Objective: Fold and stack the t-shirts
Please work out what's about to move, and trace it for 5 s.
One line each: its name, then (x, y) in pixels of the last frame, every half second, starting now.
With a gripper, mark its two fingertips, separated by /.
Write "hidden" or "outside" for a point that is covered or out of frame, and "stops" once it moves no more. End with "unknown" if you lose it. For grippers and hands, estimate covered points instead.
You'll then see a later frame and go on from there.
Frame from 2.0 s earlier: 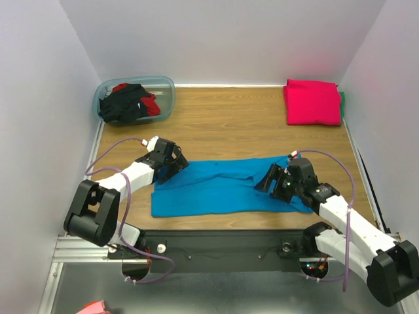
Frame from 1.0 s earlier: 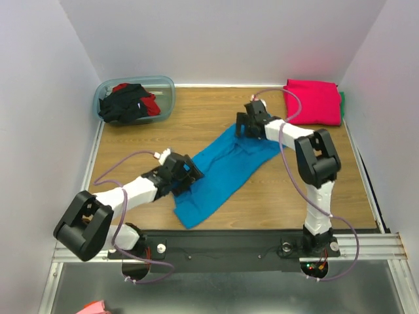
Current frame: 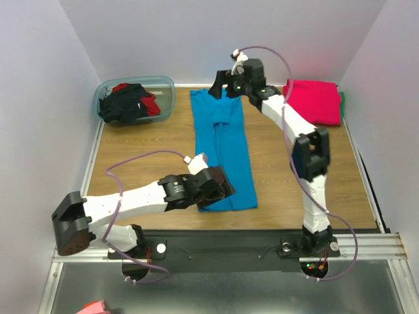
blue t-shirt: (223, 150) (223, 150) (223, 150) (224, 152) (225, 156) (225, 156) (222, 141) (222, 137) stops
robot's left gripper: (214, 200)/(234, 191) (184, 216)/(202, 206) (203, 206)/(203, 206) (207, 210)/(207, 210) (212, 220)/(212, 220) (217, 207)/(217, 207) (206, 170)/(206, 170) (199, 150)/(199, 150) (198, 142)/(198, 142) (187, 144)/(204, 138) (182, 163)/(201, 155)
robot's right gripper: (209, 92)/(225, 89) (246, 160)/(264, 163) (249, 186)/(265, 190) (253, 199)/(261, 203) (257, 205)/(257, 205) (260, 190)/(260, 190) (255, 152)/(255, 152) (248, 135)/(248, 135) (248, 129)/(248, 129) (237, 126)/(253, 131) (224, 138)/(241, 142)

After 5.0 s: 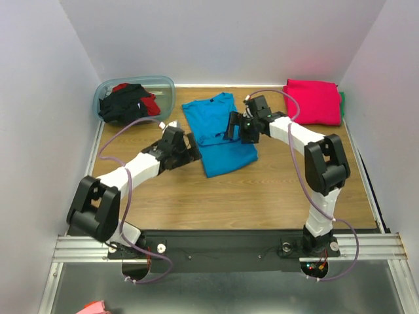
blue t-shirt: (221, 135) (219, 133) (219, 133) (219, 133) (219, 133) (221, 138) (230, 158) (230, 152) (228, 148) (225, 147) (224, 143)
robot's left gripper: (182, 163)/(201, 155) (170, 181)/(189, 172) (174, 179)/(192, 170) (192, 178)/(210, 171) (205, 174)/(214, 170) (213, 175)/(213, 175) (231, 200)/(231, 200) (224, 175)/(224, 175) (203, 153)/(203, 153) (193, 147)/(193, 147) (180, 147)/(197, 139)
robot's right gripper: (224, 138)/(241, 142) (212, 128)/(229, 130) (215, 117)/(232, 118) (251, 151)/(269, 155) (255, 154)/(262, 156) (259, 159)/(259, 159) (278, 172)/(278, 172) (274, 139)/(274, 139) (256, 118)/(256, 118) (243, 114)/(243, 114) (233, 110)/(244, 113)

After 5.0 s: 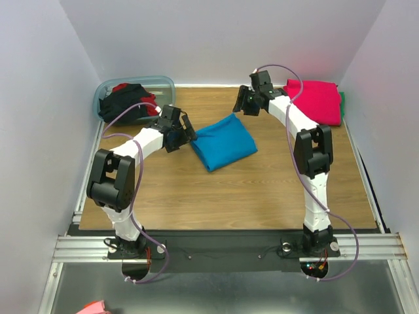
blue t-shirt: (224, 143) (224, 143) (225, 146) (228, 158) (228, 158) (228, 158) (230, 155) (238, 144) (274, 116) (283, 105) (290, 97)
robot's left gripper: (180, 147)/(197, 139) (196, 146)/(214, 138) (204, 160)/(221, 153) (195, 160)/(213, 154) (171, 157)/(191, 149) (164, 174)/(184, 165) (164, 175)/(183, 166) (161, 176)/(181, 166) (161, 169)/(181, 159) (160, 161)/(180, 152) (159, 160)/(179, 151)
robot's right gripper: (233, 110)/(244, 113) (230, 125)/(246, 131) (231, 147)/(245, 153) (229, 172)/(245, 177) (247, 150)/(265, 158) (251, 156)/(264, 162) (248, 156)/(250, 157) (258, 132)/(259, 132) (289, 97)/(290, 97) (301, 83)/(302, 83) (307, 74)/(309, 74)

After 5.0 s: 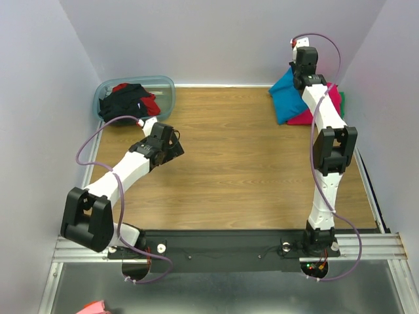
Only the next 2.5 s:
blue t-shirt: (290, 97) (298, 87) (304, 84) (308, 94) stops
robot's right gripper: (307, 74)/(309, 74) (317, 65)/(319, 65) (327, 65)/(329, 65) (332, 80)/(334, 80) (323, 82)/(345, 86) (298, 121)/(317, 130)

